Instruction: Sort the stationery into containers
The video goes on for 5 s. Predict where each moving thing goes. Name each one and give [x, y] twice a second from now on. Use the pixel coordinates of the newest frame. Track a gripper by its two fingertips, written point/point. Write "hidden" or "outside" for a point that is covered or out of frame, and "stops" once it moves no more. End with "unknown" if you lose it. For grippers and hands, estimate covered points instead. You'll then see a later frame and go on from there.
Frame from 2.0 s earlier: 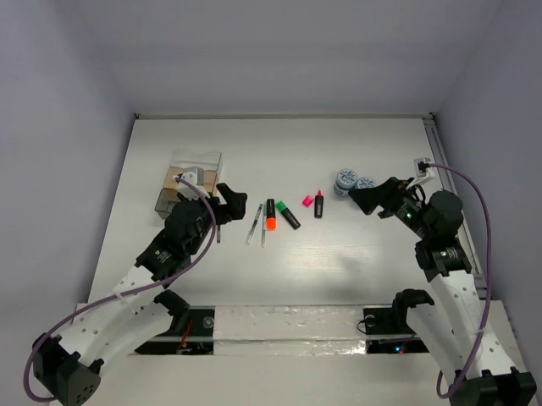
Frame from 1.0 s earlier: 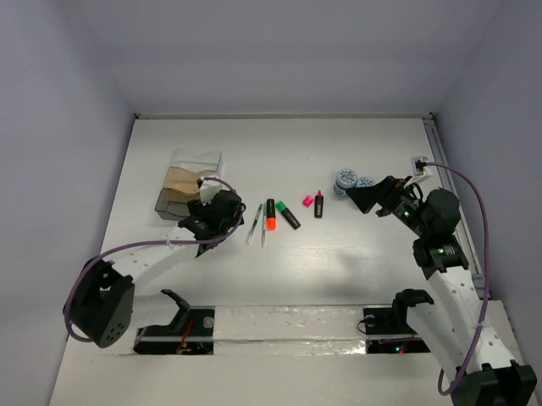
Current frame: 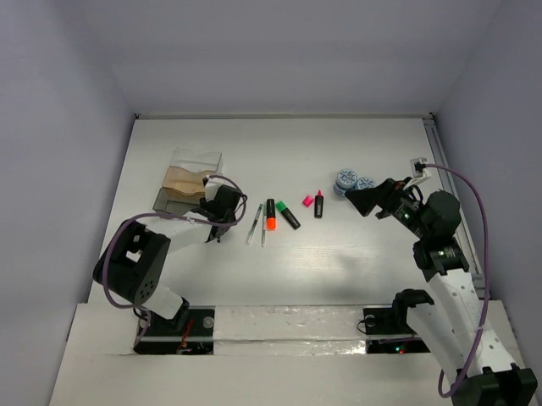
black pen: [219, 223] [224, 221] [228, 187] hidden hidden hidden hidden [199, 170] stops
robot's left gripper: [215, 220]/[226, 217] [222, 215]/[226, 215] [230, 186]/[233, 185] [200, 153]/[202, 151] [190, 152]/[191, 150] [190, 151]/[191, 149] [189, 158]/[193, 152] [202, 153]/[206, 149] [251, 206]/[253, 205] [252, 217]/[259, 217] [256, 217]/[259, 217]

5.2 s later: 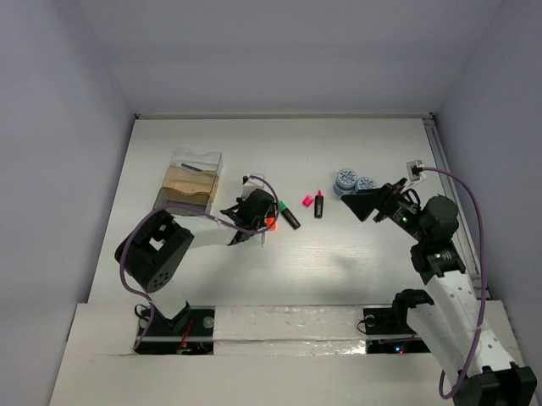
light blue pen: [263, 227] [263, 227] [263, 227] [263, 227] [263, 227] [263, 227] [263, 227] hidden hidden [257, 221] [220, 181]
robot's left gripper: [253, 215]/[256, 215] [208, 158]/[211, 156] [193, 156]/[194, 153] [190, 153]/[191, 151] [189, 158]/[192, 153] [191, 155]/[198, 145] [255, 203]/[264, 201] [257, 228]/[265, 228] [258, 229]/[265, 229] [261, 222]/[263, 222] [240, 183]/[243, 182]

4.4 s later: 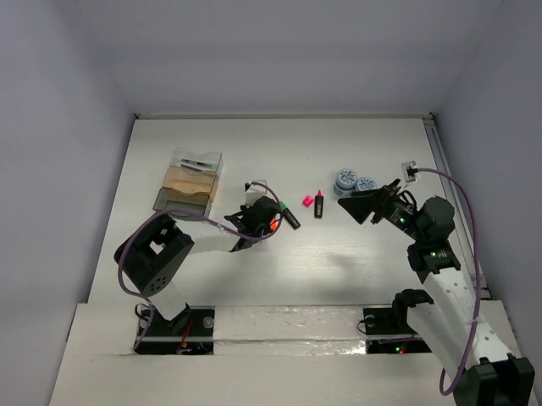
light blue pen: [262, 227] [225, 187] [196, 155] hidden hidden [199, 166] stops
robot's left gripper: [261, 222]/[264, 222] [246, 195]/[249, 194] [195, 154]/[196, 152] [192, 154]/[193, 151] [192, 157]/[195, 151] [191, 157]/[196, 146] [290, 157]/[306, 156] [326, 177]/[345, 188] [331, 178]/[349, 190] [340, 172]/[356, 183] [330, 167]/[345, 176]
robot's right gripper: [338, 200]/[350, 193] [338, 200]/[350, 193] [338, 200]/[349, 194] [336, 202]/[347, 195] [336, 202]/[347, 195] [335, 202]/[346, 195] [351, 191]/[369, 190] [362, 185]/[382, 187] stops

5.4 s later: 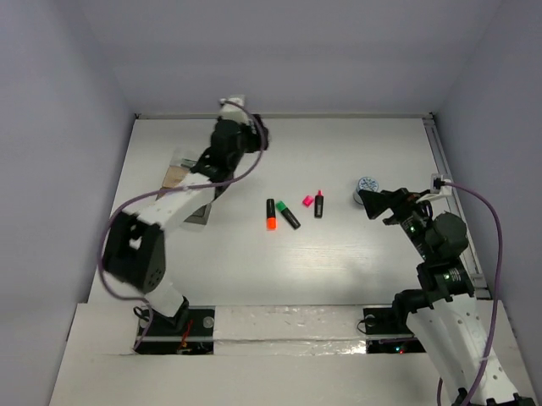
robot's left gripper: [249, 132]/[269, 132] [167, 179]/[183, 167] [159, 180]/[173, 166] [163, 173]/[178, 160] [167, 176]/[181, 164] [165, 174]/[183, 158] [196, 148]/[218, 135] [201, 183]/[226, 180] [174, 197]/[205, 201] [170, 200]/[202, 205] [170, 200]/[203, 205]
robot's right gripper: [360, 189]/[380, 190] [354, 191]/[374, 191] [352, 191]/[372, 191] [350, 192]/[369, 192] [348, 193]/[367, 193] [347, 193]/[367, 194] [355, 187]/[379, 194] [361, 188]/[387, 198] [356, 183]/[382, 191] stops

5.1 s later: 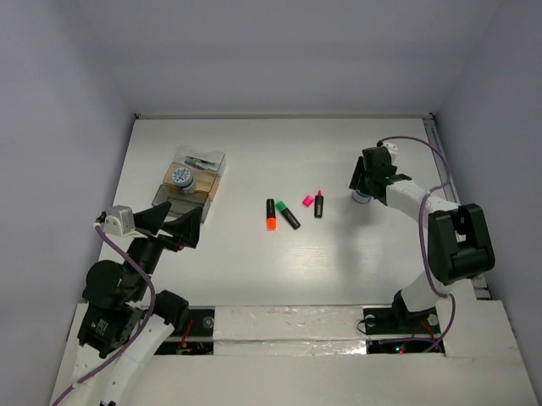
blue tub with patterned lid: [363, 189] [272, 173] [211, 169] [202, 175] [202, 179] stops
robot's left gripper: [170, 200]/[203, 205] [169, 200]/[202, 205] [167, 201]/[200, 204] [168, 201]/[200, 204] [168, 201]/[201, 204] [170, 201]/[202, 205] [193, 197]/[222, 200] [239, 221]/[264, 221] [251, 219]/[276, 220] [260, 217]/[278, 219] [260, 216]/[267, 217]
robot's right gripper: [358, 184]/[377, 189] [264, 151]/[284, 147] [199, 175]/[215, 166] [197, 173]/[212, 163] [198, 175]/[213, 165] [194, 174]/[213, 163] [223, 167]/[244, 157] [305, 188]/[334, 183] [337, 197]/[366, 197] [327, 200]/[355, 199] [326, 199]/[354, 198]

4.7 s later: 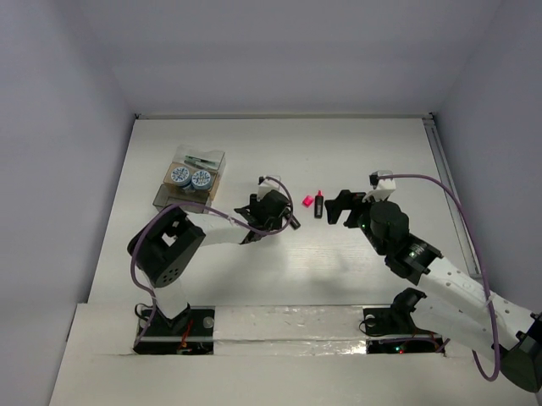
robot's left gripper: [262, 217]/[275, 218] [251, 210]/[259, 210] [183, 201]/[190, 195] [176, 196]/[181, 190] [184, 204]/[188, 197] [180, 210]/[191, 191] [225, 189]/[239, 180] [273, 213]/[287, 209] [279, 216]/[294, 213] [284, 209]/[295, 208] [284, 208]/[292, 208]
robot's right gripper: [327, 200]/[354, 199] [325, 199]/[353, 198] [322, 203]/[349, 201] [319, 205]/[346, 202] [318, 205]/[344, 202] [317, 205]/[343, 202] [317, 205]/[343, 202] [321, 202]/[348, 200] stops

